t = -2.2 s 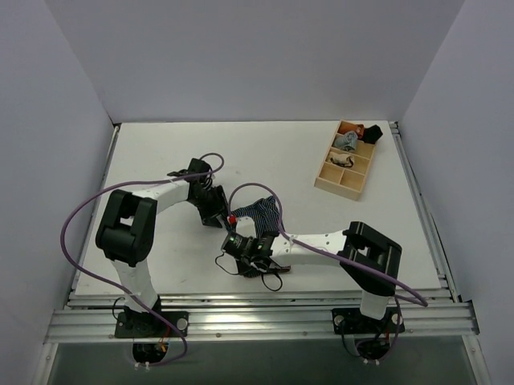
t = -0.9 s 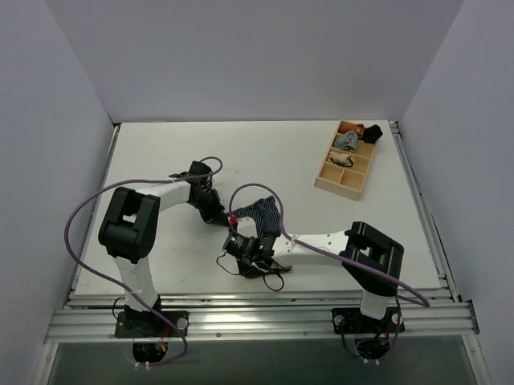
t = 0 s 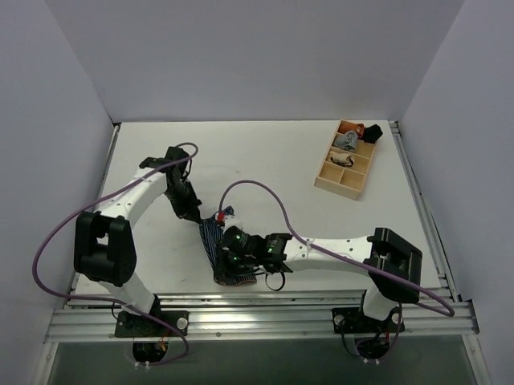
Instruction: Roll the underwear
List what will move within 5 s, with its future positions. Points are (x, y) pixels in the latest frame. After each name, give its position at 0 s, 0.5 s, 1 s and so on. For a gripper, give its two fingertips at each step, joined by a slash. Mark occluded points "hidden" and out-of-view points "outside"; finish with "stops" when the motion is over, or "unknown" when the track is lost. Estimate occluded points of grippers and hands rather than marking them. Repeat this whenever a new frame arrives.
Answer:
dark striped underwear: (226, 247) (230, 242) (236, 236) (241, 230) (243, 228) (246, 225) (243, 231) (242, 236) stops
robot's left gripper: (200, 222)/(200, 222) (213, 217)/(213, 217) (229, 209)/(229, 209) (238, 201)/(238, 201) (248, 189)/(261, 181) (217, 182)/(231, 174) (206, 202)/(220, 194) (211, 229)/(224, 223) (229, 247)/(240, 241) (252, 258)/(262, 252) (245, 234)/(257, 228)
robot's right gripper: (215, 274)/(218, 273) (231, 269)/(234, 269) (243, 257)/(245, 257) (254, 249)/(256, 249) (265, 244)/(272, 245) (268, 238)/(274, 239) (256, 247)/(261, 247) (255, 235)/(266, 237) (257, 211)/(271, 215) (262, 214)/(266, 216) (255, 216)/(267, 219)

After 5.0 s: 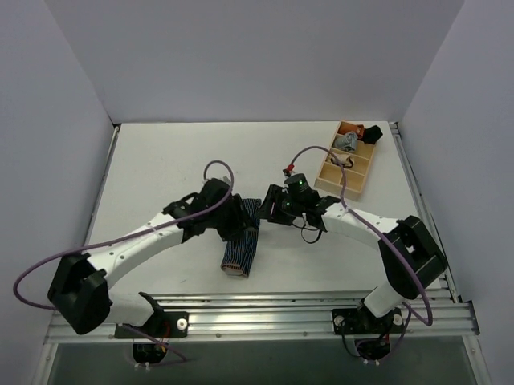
robot's left gripper: (245, 234)/(256, 227) (202, 226)/(213, 216) (206, 232)/(216, 222) (205, 235)/(216, 226) (209, 240)/(219, 231) (232, 249)/(244, 244) (242, 261)/(256, 258) (247, 265)/(247, 265) (249, 264)/(249, 264) (240, 263)/(252, 261) (243, 272)/(248, 272)
robot's right gripper: (255, 216)/(267, 219) (240, 240)/(252, 243) (238, 251)/(249, 253) (242, 253)/(244, 253) (250, 260)/(252, 260) (254, 244)/(259, 246) (261, 257)/(266, 259) (257, 270)/(260, 271) (251, 273)/(254, 274) stops

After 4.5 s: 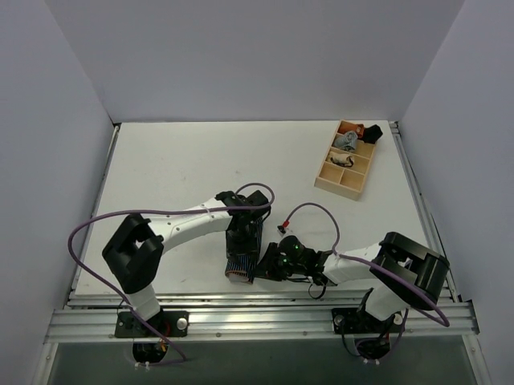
dark striped underwear: (245, 243) (245, 245) (246, 245) (247, 246) (248, 247) (250, 249) (251, 248) stops
robot's left gripper: (240, 264)/(252, 263) (244, 273)/(248, 273) (248, 272)/(248, 272) (249, 277)/(249, 277) (253, 279)/(253, 279) (253, 279)/(253, 279) (254, 279)/(254, 279) (254, 279)/(255, 279) (250, 252)/(261, 249) (243, 268)/(243, 268) (247, 275)/(247, 275)
robot's right gripper: (251, 273)/(255, 274) (251, 274)/(254, 275) (251, 274)/(254, 275) (251, 274)/(254, 275) (266, 249)/(274, 252) (262, 217)/(269, 221) (260, 216)/(262, 217) (268, 216)/(270, 217) (269, 209)/(276, 212) (246, 222)/(249, 223) (238, 236)/(240, 237)

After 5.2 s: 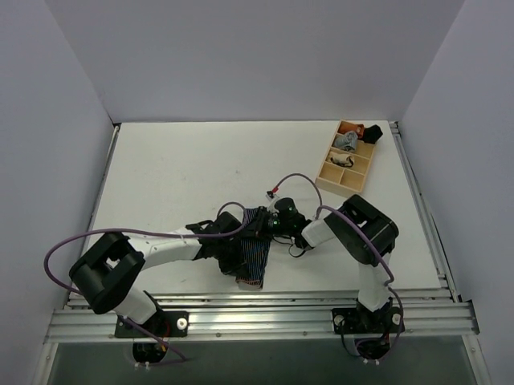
dark striped underwear: (255, 248) (257, 248) (256, 249) (256, 249) (255, 249) (255, 249) (255, 241) (255, 231) (251, 233) (248, 233) (245, 236)
robot's left gripper: (249, 275)/(249, 275) (250, 275)/(250, 275) (245, 236)/(255, 232) (229, 265)/(241, 260) (230, 277)/(240, 271) (233, 281)/(240, 275) (238, 278)/(238, 278) (239, 256)/(239, 256) (231, 262)/(231, 262) (229, 263)/(229, 263) (220, 263)/(225, 257)
robot's right gripper: (239, 234)/(242, 235) (245, 209)/(248, 210) (248, 187)/(255, 189) (250, 230)/(263, 232) (253, 264)/(261, 265) (259, 268)/(263, 269) (258, 268)/(263, 268) (245, 263)/(259, 254) (240, 277)/(251, 260) (234, 280)/(242, 263) (234, 272)/(236, 268)

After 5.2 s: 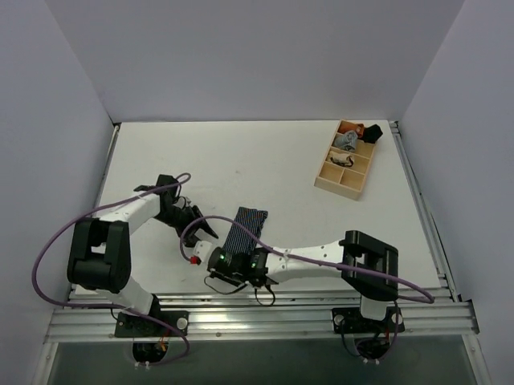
dark striped underwear: (243, 237) (244, 234) (245, 231) (245, 230) (245, 229) (246, 229) (247, 228) (249, 228) (250, 226) stops
robot's left gripper: (209, 248)/(218, 238) (200, 259)/(209, 249) (211, 251)/(218, 243) (217, 251)/(224, 243) (221, 252)/(227, 245) (216, 254)/(221, 248) (223, 249)/(225, 246) (227, 246)/(227, 246) stops
robot's right gripper: (228, 273)/(230, 269) (228, 259)/(230, 257) (228, 256)/(230, 255) (230, 254)/(232, 254) (230, 253)/(232, 254) (230, 253)/(232, 253) (231, 252)/(233, 252) (235, 238)/(243, 237) (230, 248)/(239, 239) (228, 253)/(236, 242) (231, 253)/(238, 242)

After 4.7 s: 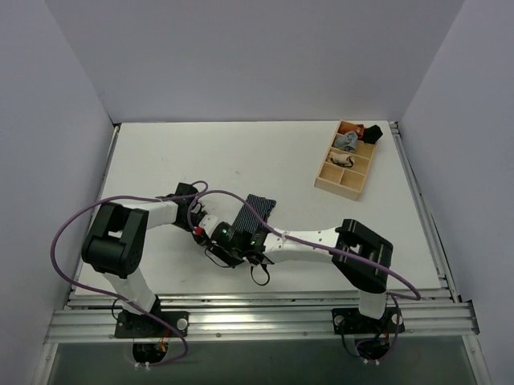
dark striped underwear: (250, 225) (252, 222) (255, 223) (254, 229) (254, 232) (258, 236) stops
robot's left gripper: (227, 245)/(227, 245) (226, 244)/(226, 244) (210, 240)/(218, 232) (221, 245)/(232, 235) (231, 252)/(240, 243) (241, 247)/(241, 247) (239, 250)/(239, 250) (238, 253)/(238, 253) (237, 254)/(237, 254) (226, 245)/(236, 239) (229, 254)/(240, 247)
robot's right gripper: (228, 256)/(235, 245) (233, 247)/(237, 242) (240, 242)/(243, 240) (239, 251)/(242, 250) (239, 254)/(241, 253) (247, 251)/(255, 247) (236, 261)/(246, 251) (241, 261)/(250, 252) (239, 265)/(246, 257) (244, 261)/(247, 259) (244, 260)/(247, 259)

